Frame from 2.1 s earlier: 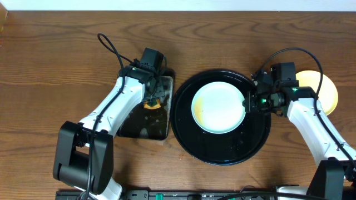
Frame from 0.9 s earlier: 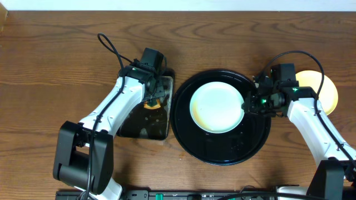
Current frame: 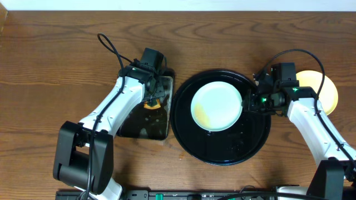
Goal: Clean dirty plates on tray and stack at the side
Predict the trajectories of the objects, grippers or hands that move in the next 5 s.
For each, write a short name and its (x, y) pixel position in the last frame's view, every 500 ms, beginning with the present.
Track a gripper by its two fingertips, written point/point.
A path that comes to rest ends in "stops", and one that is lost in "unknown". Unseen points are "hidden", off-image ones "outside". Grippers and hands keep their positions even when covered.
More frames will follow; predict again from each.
pale green plate: (216, 106) (216, 108) (216, 108) (215, 107) (215, 103) (216, 97) (234, 97) (228, 90) (223, 83) (221, 80) (224, 79)
robot's right gripper: (242, 104)/(242, 104) (243, 103)/(244, 103) (242, 100)/(249, 101) (238, 106)/(239, 106) (234, 103)/(234, 103) (242, 96)/(242, 96) (259, 95)/(259, 95) (263, 89)/(263, 89) (247, 80)/(247, 80) (240, 74)/(240, 74) (241, 74)/(241, 74)

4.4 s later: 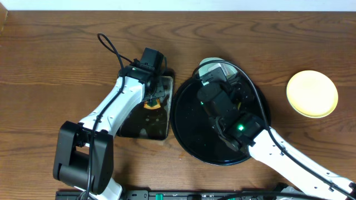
pale green plate: (220, 80) (224, 79) (227, 78) (257, 81) (286, 84) (316, 87) (310, 91) stops
robot's left gripper: (150, 93)/(151, 93) (150, 93)/(151, 93) (150, 93)/(151, 93) (150, 93)/(151, 93) (150, 94)/(151, 93) (150, 94)/(151, 94) (150, 94)/(151, 94) (150, 93)/(152, 93) (147, 95)/(156, 95) (139, 89)/(159, 89) (114, 100)/(136, 95)
robot's right gripper: (239, 74)/(239, 74) (241, 74)/(241, 74) (247, 75)/(247, 75) (290, 82)/(290, 82) (335, 95)/(335, 95) (337, 99)/(339, 102) (322, 98)/(328, 105) (291, 92)/(299, 97) (260, 96)/(267, 97) (239, 92)/(265, 90) (244, 88)/(271, 86)

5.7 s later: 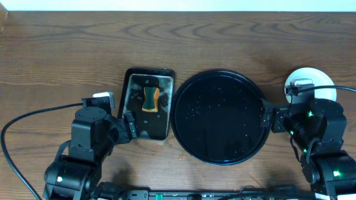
robot's left gripper: (108, 116)/(134, 113) (108, 116)/(134, 113) (108, 116)/(134, 113) (108, 116)/(134, 113) (108, 116)/(134, 113) (108, 116)/(134, 113) (108, 116)/(134, 113) (108, 116)/(134, 113) (108, 116)/(134, 113) (106, 116)/(133, 113) (99, 120)/(123, 115)
robot's right gripper: (260, 99)/(293, 96) (258, 115)/(290, 112) (260, 116)/(292, 113) (260, 108)/(293, 104) (262, 110)/(295, 105) (254, 116)/(284, 112) stops

